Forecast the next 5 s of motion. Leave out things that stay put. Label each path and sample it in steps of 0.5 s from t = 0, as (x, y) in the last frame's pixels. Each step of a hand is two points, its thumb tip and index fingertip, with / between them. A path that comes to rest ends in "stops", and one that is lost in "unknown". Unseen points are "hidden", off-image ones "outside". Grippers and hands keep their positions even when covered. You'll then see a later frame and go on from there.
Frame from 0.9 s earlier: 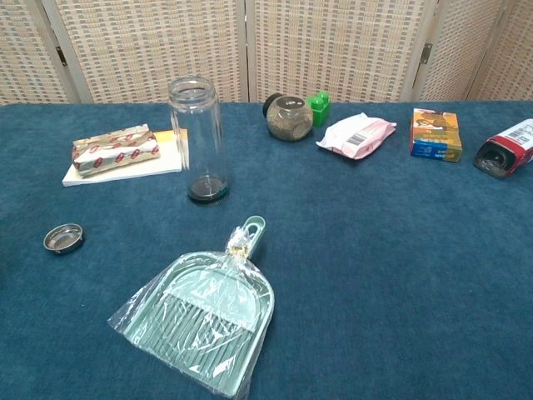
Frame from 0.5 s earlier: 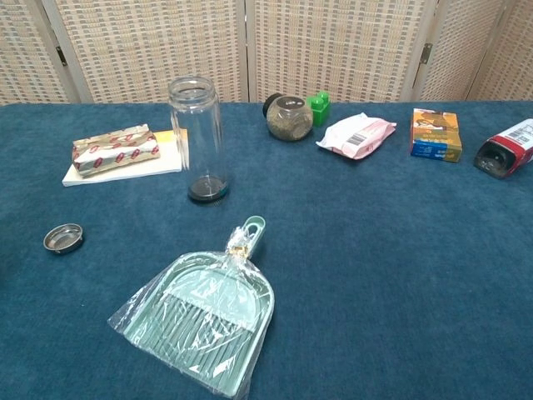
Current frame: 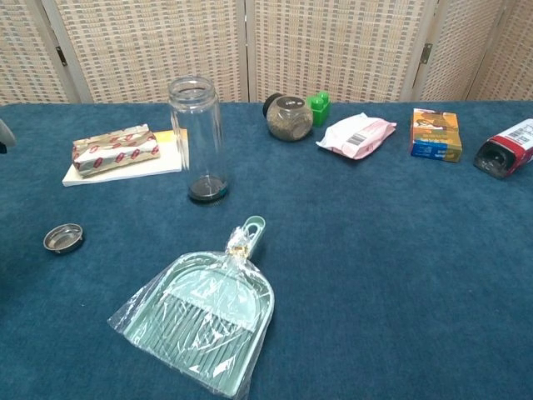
round metal tea strainer: (63, 238) (63, 238) (63, 238) (63, 238) (63, 238) (61, 237) (59, 233) (46, 209) (41, 156) (78, 90) (134, 76)
five-fingered robot hand: outside (51, 208)/(64, 185) (46, 233)/(56, 212) (59, 238)/(67, 219) (63, 240)/(66, 226) (62, 235)/(62, 227) (59, 227)/(58, 223) (44, 203)/(42, 198) (38, 146)/(35, 141) (75, 77)/(71, 72) (133, 63)/(129, 58)

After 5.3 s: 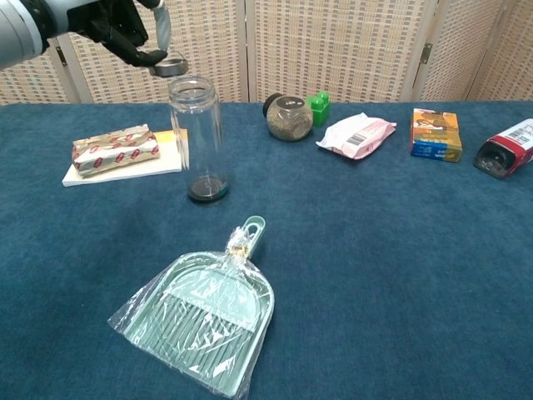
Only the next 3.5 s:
round metal tea strainer: (168, 68) (186, 76) (188, 82) (190, 89) (192, 95) stops
five-fingered robot hand: (167, 54)/(163, 49) (185, 64)/(181, 60) (186, 71)/(182, 67) (188, 72)/(187, 68) (185, 69)/(190, 64) (144, 65)/(151, 58) (89, 67)/(97, 57) outside

